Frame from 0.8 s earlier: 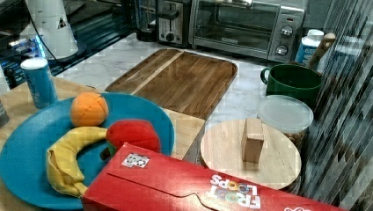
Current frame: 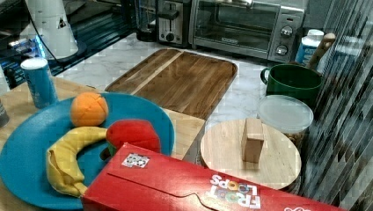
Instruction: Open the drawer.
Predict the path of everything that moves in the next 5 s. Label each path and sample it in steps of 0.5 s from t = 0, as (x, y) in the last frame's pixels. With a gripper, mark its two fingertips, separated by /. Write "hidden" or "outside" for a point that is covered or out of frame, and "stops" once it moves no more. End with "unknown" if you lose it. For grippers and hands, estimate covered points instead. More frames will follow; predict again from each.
black robot gripper: outside outside (149, 50)/(173, 38) (146, 62)/(170, 50) (143, 82)/(167, 70) (139, 99)/(163, 87) (135, 104)/(160, 93) (135, 106)/(160, 96) (138, 108)/(164, 98) (142, 106)/(169, 96) (147, 102)/(176, 92)

